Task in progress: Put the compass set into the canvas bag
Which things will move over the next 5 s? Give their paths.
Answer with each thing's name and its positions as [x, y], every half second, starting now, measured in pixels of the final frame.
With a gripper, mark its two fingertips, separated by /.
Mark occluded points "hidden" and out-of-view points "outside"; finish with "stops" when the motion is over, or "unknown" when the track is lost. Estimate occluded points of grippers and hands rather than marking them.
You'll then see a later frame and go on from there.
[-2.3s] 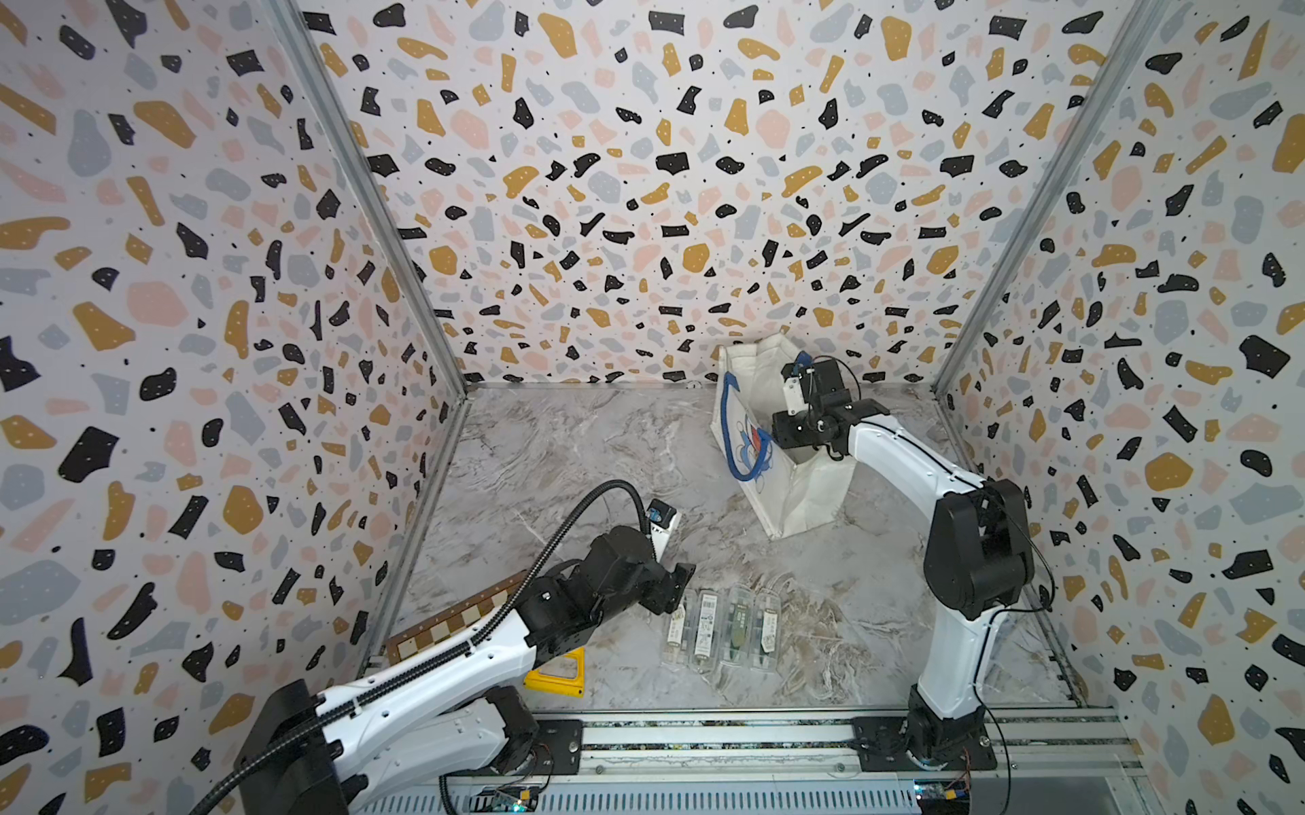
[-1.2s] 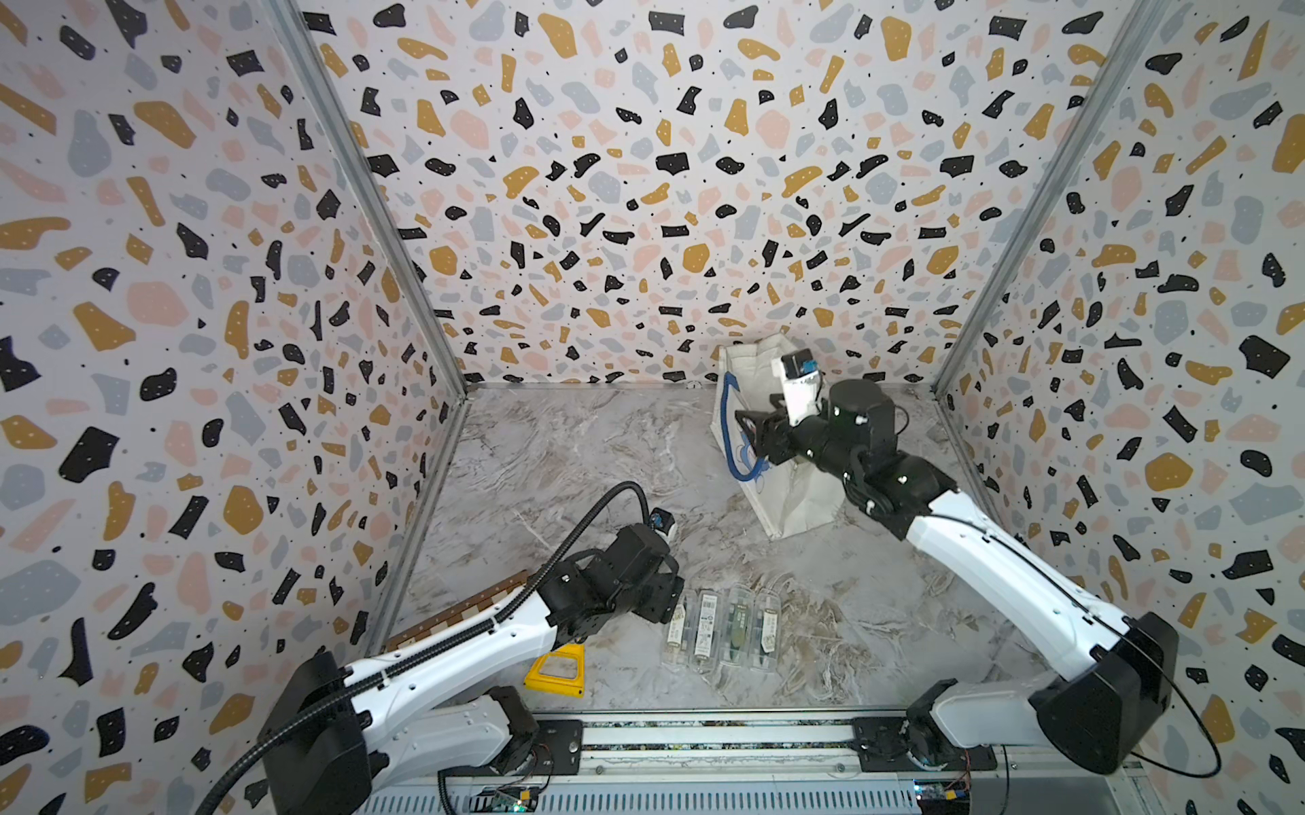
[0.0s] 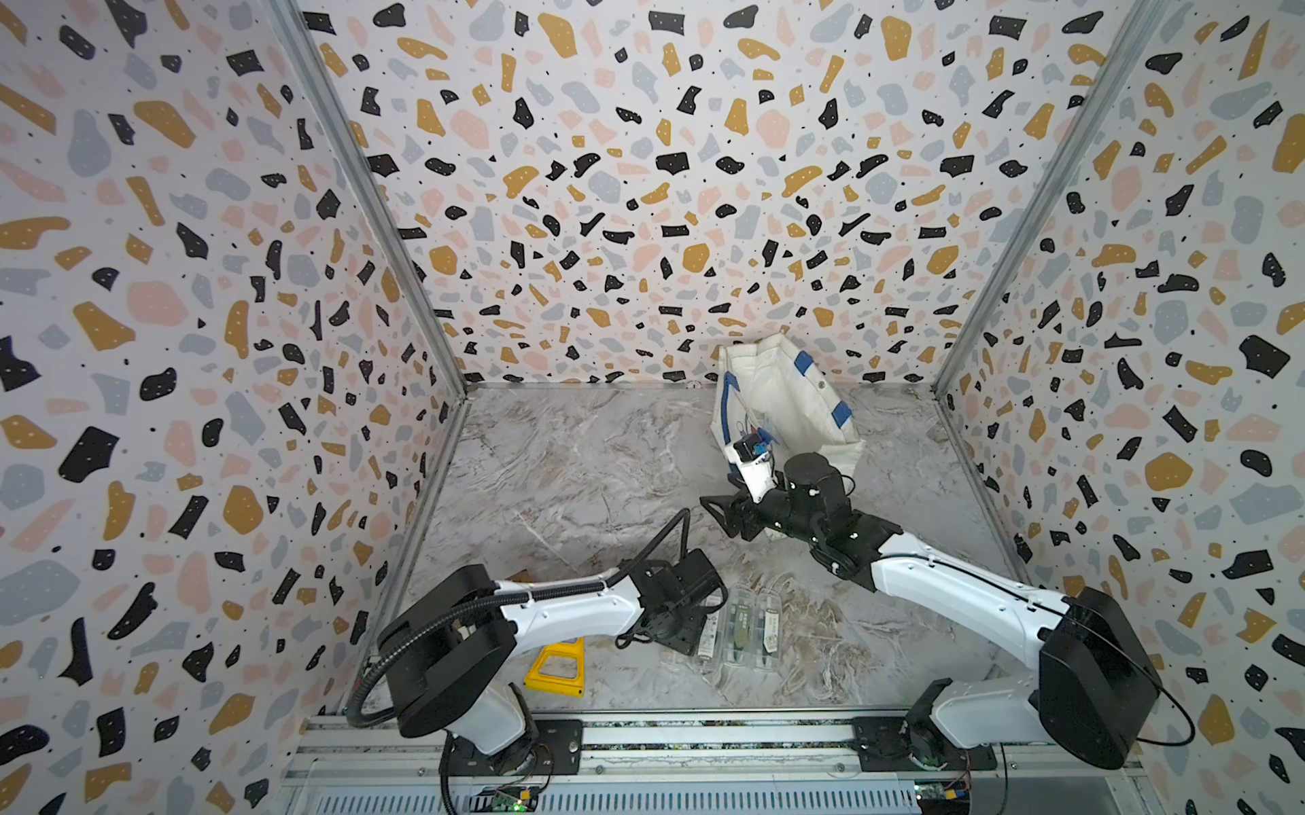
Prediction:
slim clear packet with white label: hidden hidden [685, 556] [679, 550] [679, 550] [679, 550] [666, 516] [762, 388] [785, 376] hidden hidden
left gripper: [689, 638]/[671, 634] [683, 634]/[675, 632] [687, 577]/[679, 573] [679, 570]/[673, 566] [681, 570]/[673, 566] [683, 568]/[673, 564] [679, 582]/[656, 570] [700, 590]/[672, 580] [716, 591]/[686, 584] stops
right gripper: [724, 532]/[699, 497] [722, 532]/[697, 499] [714, 532]/[685, 503] [699, 550]/[679, 528] [691, 550]/[681, 536] [683, 548]/[679, 542] [675, 510]/[671, 504] [774, 387]/[772, 379] [783, 395]/[782, 387] [771, 423]/[771, 414] [763, 432]/[767, 412]

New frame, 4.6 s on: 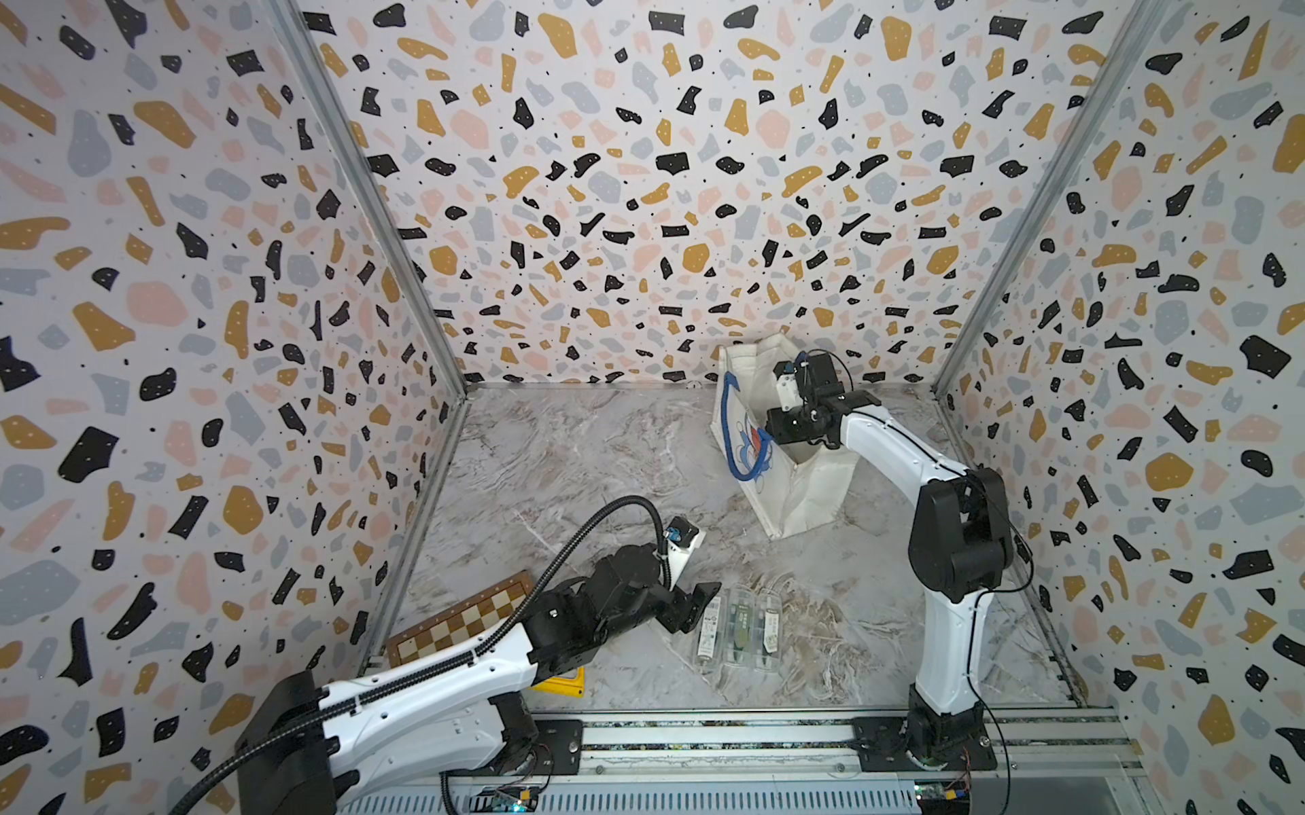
clear packet with long white label: [708, 626] [708, 626] [708, 626] [708, 626] [708, 626] hidden [671, 534] [668, 539] [666, 539] [665, 534] [703, 441]
left gripper: [722, 585]/[691, 581] [717, 586]/[689, 581] [714, 601]/[689, 593] [723, 635]/[697, 631] [716, 639]/[702, 635] [702, 635]/[694, 631] [678, 572]/[670, 568] [670, 560]/[662, 556] [676, 561]/[659, 556] [687, 558]/[657, 552] [704, 566]/[672, 565]
right gripper: [767, 432]/[767, 422] [768, 433]/[769, 410] [797, 440]/[783, 401] [811, 458]/[799, 422] [809, 458]/[796, 422] [801, 463]/[785, 428] [745, 489]/[723, 461] [695, 524]/[678, 507] [676, 533]/[666, 523] [675, 524]/[671, 518] [715, 434]/[711, 427]

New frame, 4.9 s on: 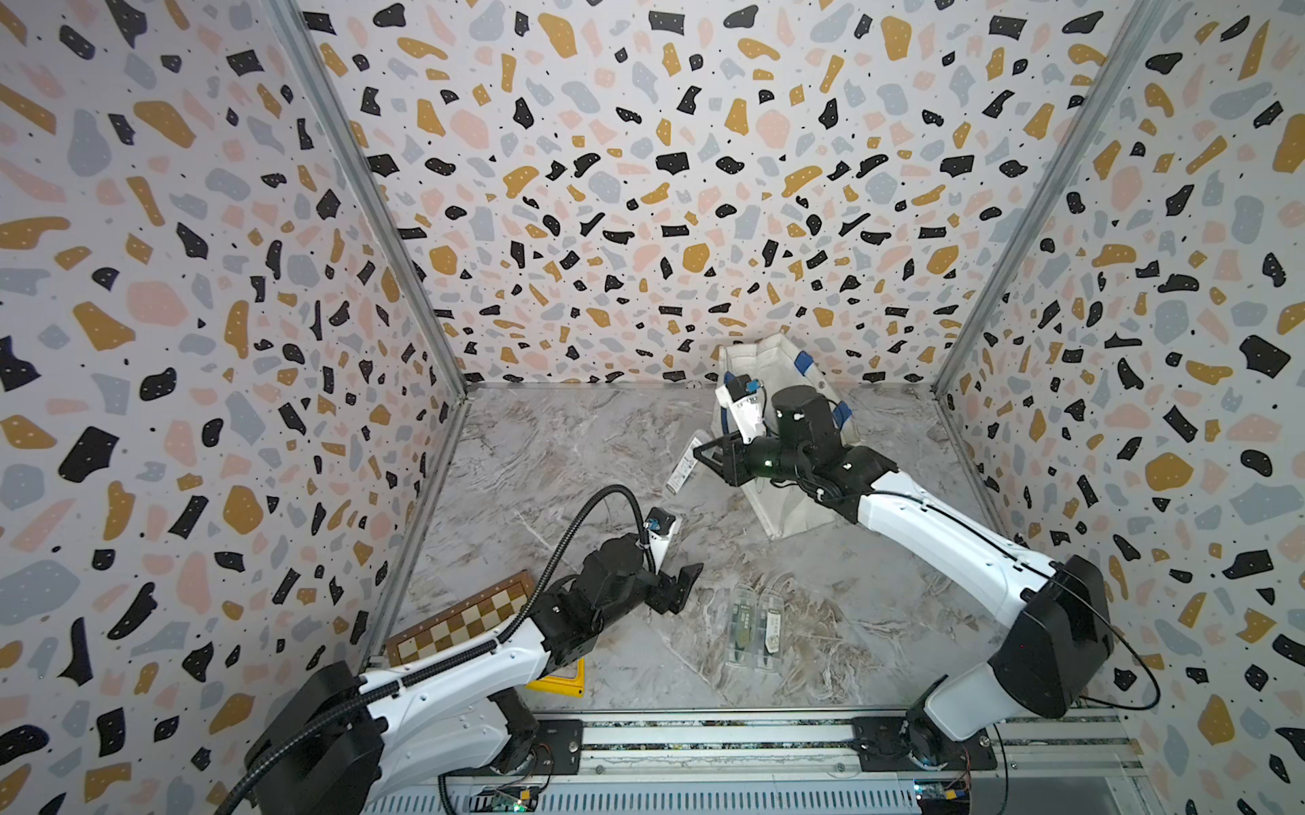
clear packet with long white label: [685, 465] [773, 346] [773, 371] hidden hidden hidden hidden hidden hidden hidden hidden
left gripper: [704, 564]/[671, 564] [705, 573]/[675, 568] [705, 573]/[675, 568] [705, 577]/[675, 570] [705, 576]/[675, 570] [712, 582]/[682, 578] [745, 617]/[716, 613] [755, 640]/[734, 636] [747, 642]/[737, 638] [734, 626]/[726, 622] [703, 583]/[695, 579]
right gripper: [697, 456]/[693, 450] [785, 342]/[783, 332] [761, 399]/[761, 389] [761, 417]/[761, 398] [766, 415]/[764, 390] [791, 425]/[778, 390] [801, 440]/[786, 402] [805, 446]/[789, 407] [805, 446]/[788, 407] [798, 451]/[781, 413] [757, 479]/[733, 446]

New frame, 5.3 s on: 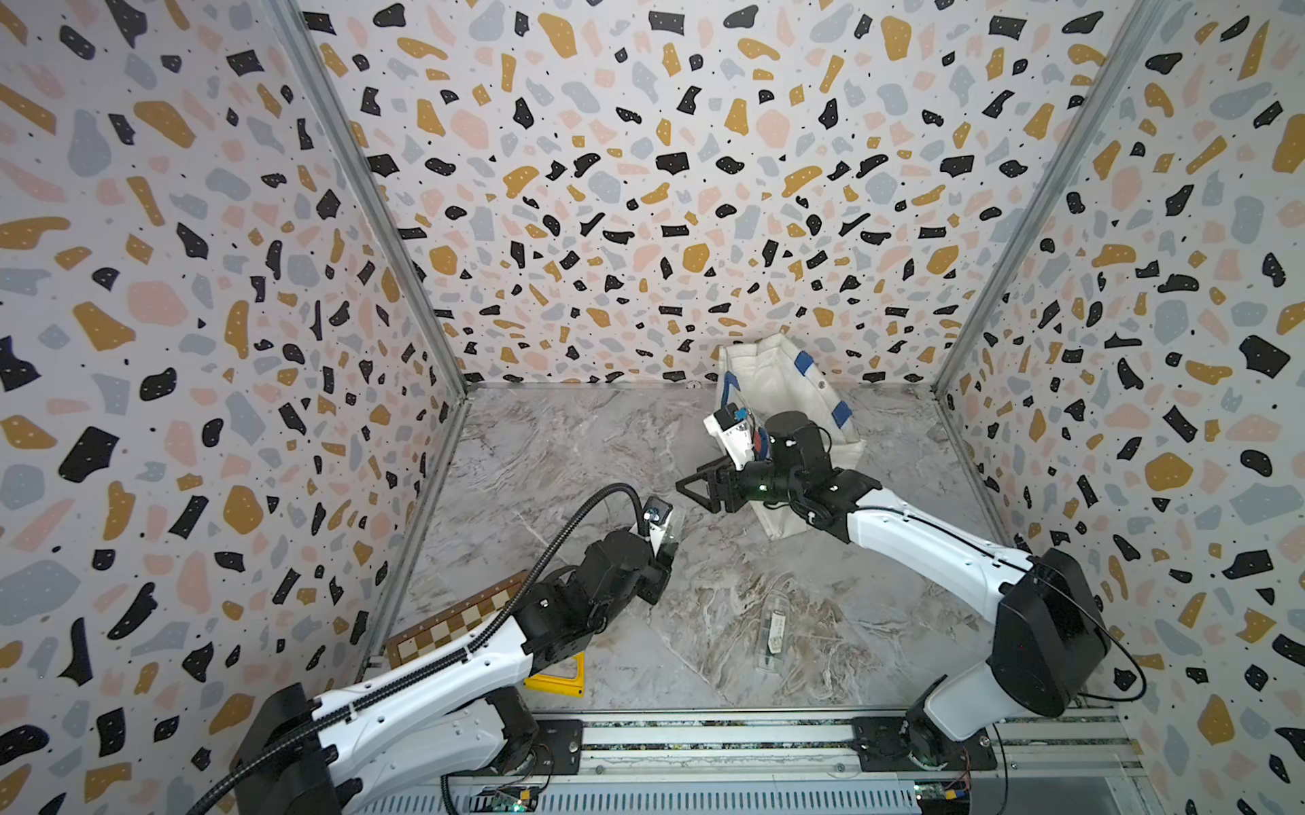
clear packet with greenish compass: [675, 528] [675, 530] [677, 518] [678, 507] [691, 448] [770, 371] hidden hidden [783, 436] stops
left gripper: [675, 550]/[667, 546] [675, 552]/[667, 548] [678, 551]/[663, 546] [681, 549]/[659, 543] [687, 550]/[659, 546] [697, 563]/[667, 559] [699, 565]/[669, 561] [705, 568]/[677, 563] [761, 613]/[736, 605] [801, 664]/[776, 656] [781, 664]/[770, 660]
right gripper: [705, 509]/[677, 483] [689, 524]/[671, 505] [686, 516]/[672, 502] [683, 508]/[674, 499] [699, 442]/[695, 436] [769, 389]/[768, 380] [774, 402]/[774, 386] [769, 425]/[768, 400] [818, 449]/[808, 411] [844, 471]/[835, 430] [841, 472]/[829, 433]

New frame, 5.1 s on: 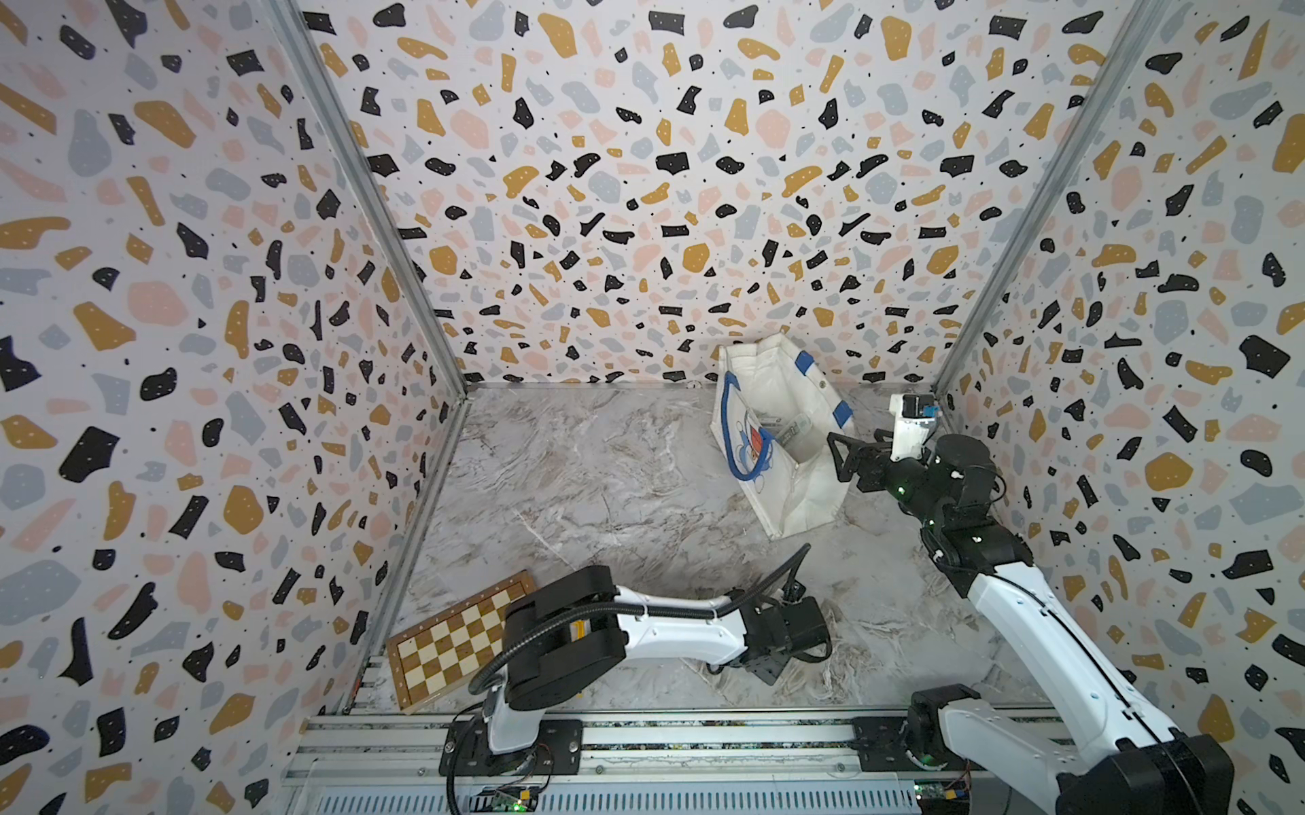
clear packet with cream label: hidden hidden [677, 540] [677, 538] [679, 519] [740, 418] hidden hidden [777, 430] stops
left gripper: [777, 664]/[769, 660] [723, 615]/[714, 610] [685, 560]/[677, 556] [685, 554]/[673, 550] [691, 552]/[663, 546] [690, 560]/[663, 554] [699, 575]/[670, 569] [710, 584]/[678, 579] stops
right gripper: [840, 473]/[828, 434] [780, 488]/[756, 452] [706, 537]/[680, 513] [683, 522]/[677, 511] [679, 493]/[675, 487] [739, 407]/[735, 399] [767, 384]/[765, 375] [760, 414]/[760, 399] [772, 411]/[773, 385] [873, 468]/[882, 433] [869, 526]/[879, 491]

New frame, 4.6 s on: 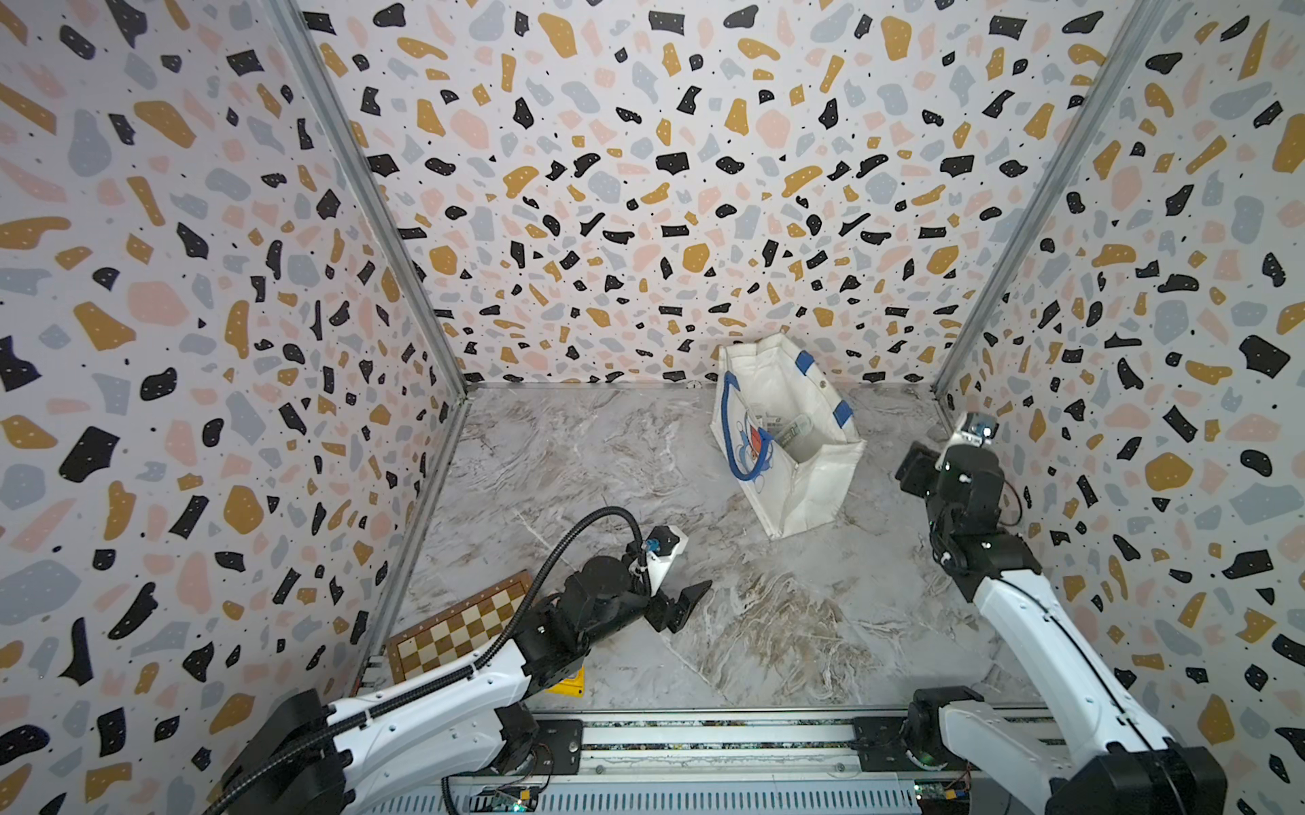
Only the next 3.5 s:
left gripper: [712, 581]/[679, 579] [708, 583]/[677, 579] [700, 573]/[671, 567] [618, 495]/[585, 489] [591, 514]/[564, 509] [586, 508]/[557, 506] [577, 510]/[550, 509] [571, 511]/[544, 511]
right gripper: [899, 483]/[911, 446] [858, 542]/[867, 507] [853, 536]/[863, 498] stops

